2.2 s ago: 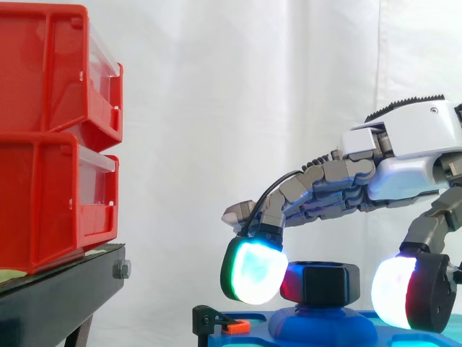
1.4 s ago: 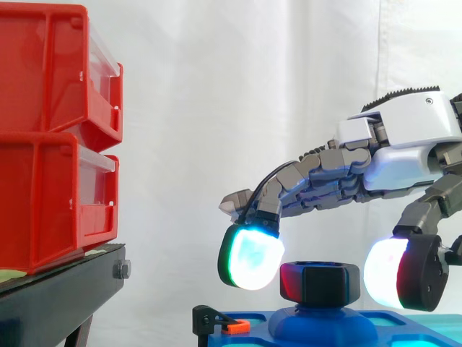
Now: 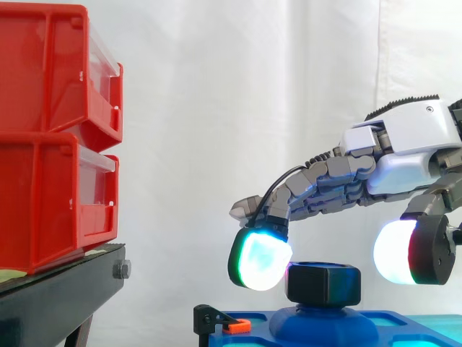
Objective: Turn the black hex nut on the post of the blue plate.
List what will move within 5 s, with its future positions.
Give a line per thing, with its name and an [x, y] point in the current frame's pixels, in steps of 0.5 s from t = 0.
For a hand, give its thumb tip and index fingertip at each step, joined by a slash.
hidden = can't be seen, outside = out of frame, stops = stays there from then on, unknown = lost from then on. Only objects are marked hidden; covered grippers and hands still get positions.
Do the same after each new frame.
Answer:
five-fingered robot hand: [395, 277]/[266, 283] [396, 275]/[269, 281] [396, 272]/[272, 280] [401, 270]/[275, 279] [414, 275]/[280, 282] [431, 283]/[290, 287] [443, 283]/[302, 290] [451, 279]/[316, 290] [457, 274]/[326, 287] [460, 260]/[332, 273] [456, 242]/[329, 247]

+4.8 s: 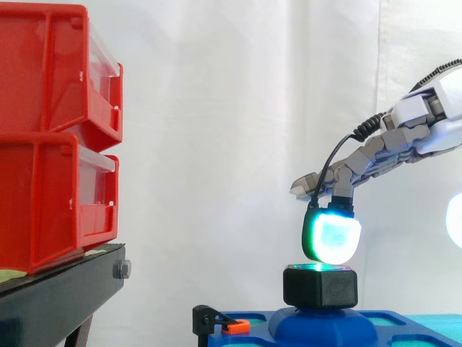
five-fingered robot hand: [461, 244]/[336, 257] [447, 238]/[319, 233] [420, 262]/[292, 244] [396, 290]/[270, 265] [387, 296]/[262, 269] [392, 300]/[266, 275] [398, 303]/[269, 279] [399, 299]/[271, 279] [401, 293]/[275, 278] [401, 293]/[278, 279] [418, 297]/[284, 284]

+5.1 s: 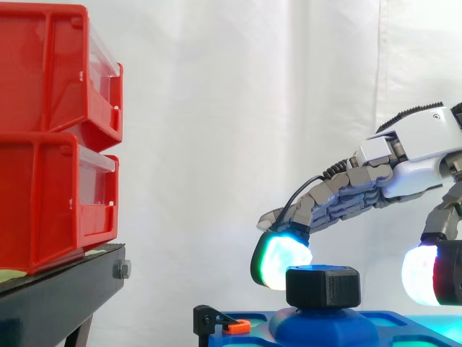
five-fingered robot hand: [422, 298]/[285, 285] [429, 287]/[295, 278] [437, 277]/[305, 270] [442, 270]/[317, 268] [451, 268]/[324, 268] [460, 258]/[332, 258] [461, 256]/[338, 262] [461, 254]/[344, 263] [461, 241]/[353, 251] [454, 211]/[340, 221] [427, 206]/[298, 205]

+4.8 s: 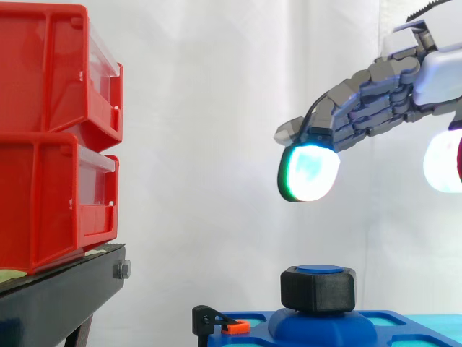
five-fingered robot hand: [443, 186]/[314, 194] [402, 236]/[273, 222] [380, 273]/[253, 249] [382, 294]/[258, 267] [389, 300]/[265, 276] [392, 302]/[270, 280] [393, 298]/[273, 282] [399, 287]/[279, 274] [414, 289]/[287, 278] [427, 287]/[297, 279] [438, 283]/[308, 278]

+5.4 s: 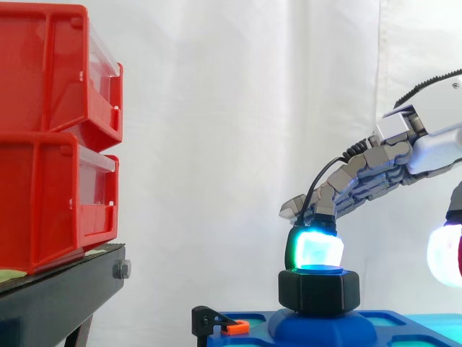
five-fingered robot hand: [448, 280]/[316, 277] [459, 268]/[326, 269] [461, 263]/[338, 268] [461, 261]/[344, 271] [461, 259]/[349, 273] [461, 226]/[375, 253] [458, 179]/[339, 201] [433, 201]/[301, 202] [403, 255]/[267, 231] [395, 288]/[259, 261] [395, 305]/[262, 276]

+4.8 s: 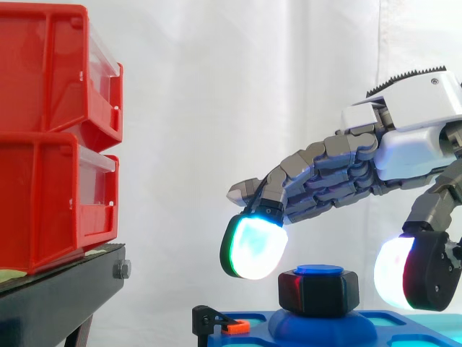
five-fingered robot hand: [394, 301]/[261, 271] [396, 310]/[263, 282] [390, 307]/[265, 283] [389, 301]/[268, 279] [389, 295]/[272, 278] [397, 294]/[277, 280] [415, 293]/[283, 285] [428, 286]/[294, 284] [441, 270]/[310, 274] [453, 250]/[322, 258] [432, 200]/[314, 218]

